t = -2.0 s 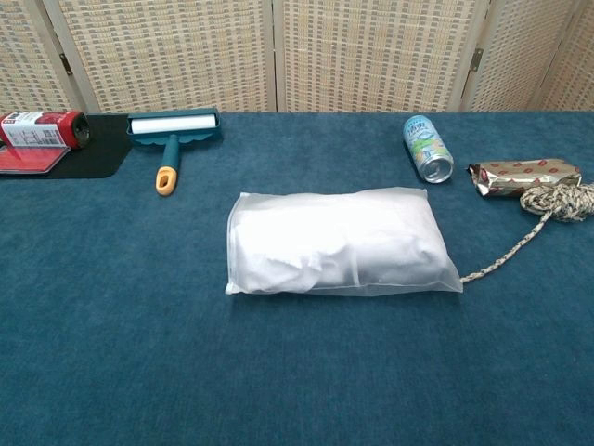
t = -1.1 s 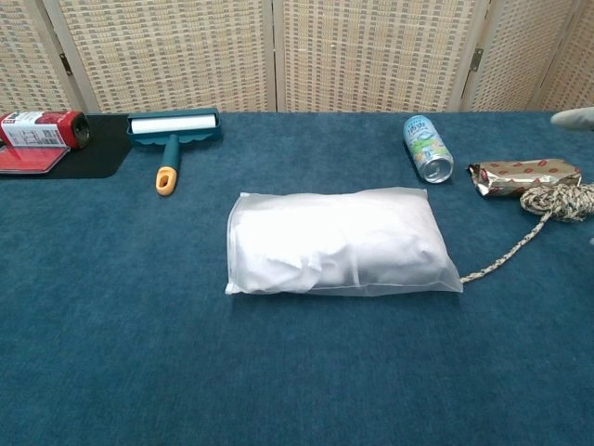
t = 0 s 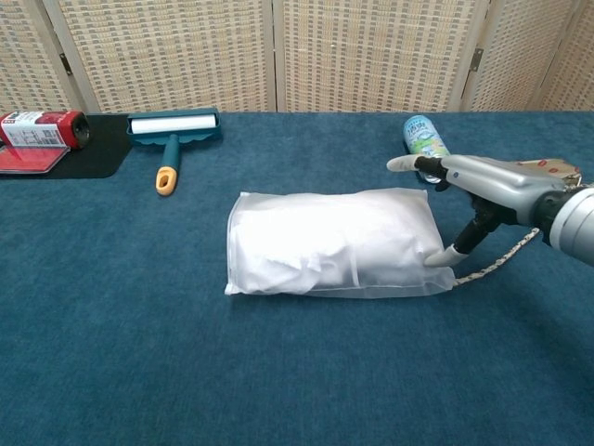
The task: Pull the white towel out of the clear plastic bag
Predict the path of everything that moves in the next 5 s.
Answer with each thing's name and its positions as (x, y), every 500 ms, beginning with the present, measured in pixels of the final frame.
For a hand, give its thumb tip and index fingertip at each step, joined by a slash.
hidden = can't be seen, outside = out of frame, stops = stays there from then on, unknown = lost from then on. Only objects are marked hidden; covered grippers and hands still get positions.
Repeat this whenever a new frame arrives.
white towel: (334, 243) (329, 241) (324, 232) (333, 211) (338, 158) (327, 116) (306, 97) (284, 96) (265, 102) (262, 108) (265, 118)
clear plastic bag: (337, 244) (333, 242) (331, 235) (336, 214) (342, 160) (331, 117) (311, 99) (290, 98) (269, 104) (266, 110) (270, 120)
left robot hand: outside outside outside outside outside (29, 157)/(49, 99) (85, 135)/(102, 67) (124, 130)/(146, 56) (138, 135)/(166, 51) (145, 132)/(168, 61) (150, 121)/(166, 70)
right robot hand: (425, 262)/(387, 165) (408, 254)/(373, 169) (396, 243)/(378, 194) (399, 219)/(389, 175) (428, 173)/(410, 116) (433, 144)/(418, 75) (420, 132)/(405, 56) (402, 130)/(386, 54) (384, 134)/(366, 56) (380, 137)/(362, 58) (382, 143)/(363, 67)

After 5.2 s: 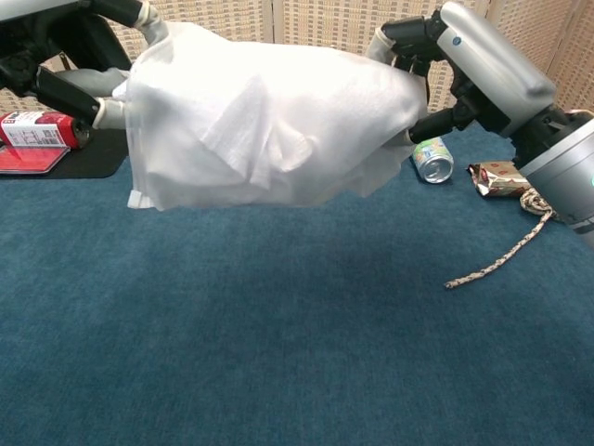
white towel: (266, 121) (275, 139) (252, 167) (221, 236) (221, 240) (221, 241) (221, 242) (222, 239) (204, 225) (180, 219) (173, 224)
clear plastic bag: (271, 124) (314, 143) (317, 177) (265, 250) (263, 252) (263, 252) (263, 253) (270, 250) (309, 241) (399, 220) (468, 209)
left robot hand: (152, 117)/(165, 72) (138, 122)/(138, 92) (121, 131)/(119, 105) (125, 172)/(127, 151) (123, 185)/(125, 164) (122, 187)/(124, 167) (123, 188)/(125, 168) (121, 187)/(120, 166) (99, 178)/(98, 159) (81, 168)/(78, 150) (69, 166)/(65, 147)
right robot hand: (382, 145)/(364, 71) (410, 160)/(394, 97) (411, 175)/(383, 93) (423, 193)/(392, 98) (411, 211)/(388, 166) (392, 229)/(374, 205) (376, 239)/(359, 220) (370, 234)/(357, 226) (403, 215)/(394, 212) (492, 185)/(481, 182) (566, 170)/(555, 167)

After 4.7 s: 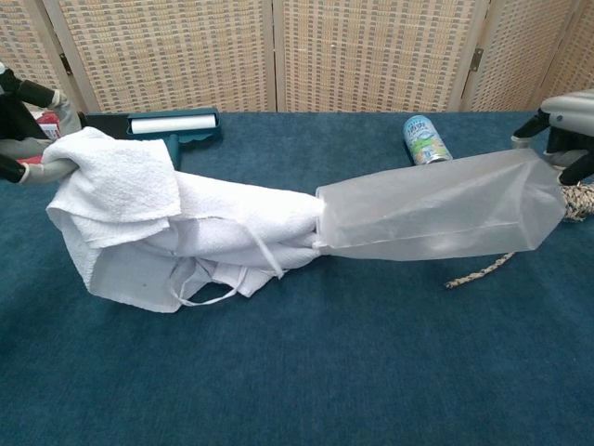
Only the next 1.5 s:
white towel: (173, 221) (174, 226) (185, 250) (190, 260)
clear plastic bag: (444, 209) (484, 209) (483, 236) (483, 246)
left robot hand: (77, 164)/(72, 147) (63, 167)/(59, 148) (21, 201)/(47, 152) outside
right robot hand: (536, 172)/(524, 168) (586, 169)/(575, 165) outside outside

